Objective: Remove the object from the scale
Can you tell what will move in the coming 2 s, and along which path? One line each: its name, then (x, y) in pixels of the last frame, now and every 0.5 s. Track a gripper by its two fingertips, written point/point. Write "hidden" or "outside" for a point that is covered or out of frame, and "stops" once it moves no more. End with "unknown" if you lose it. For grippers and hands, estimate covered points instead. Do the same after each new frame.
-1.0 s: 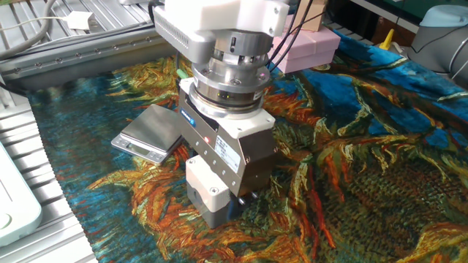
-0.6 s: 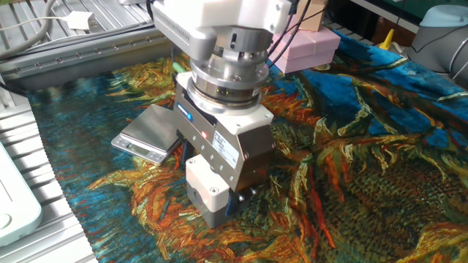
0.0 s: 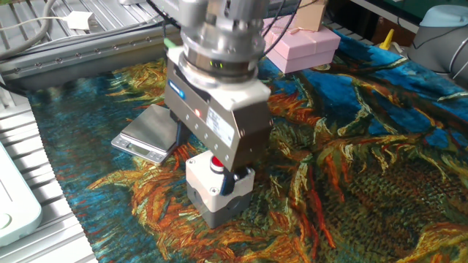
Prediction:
gripper: (224, 184)/(189, 144) (205, 148)/(196, 139) (197, 124)/(194, 121) (189, 104)/(187, 101) (183, 96)/(181, 93)

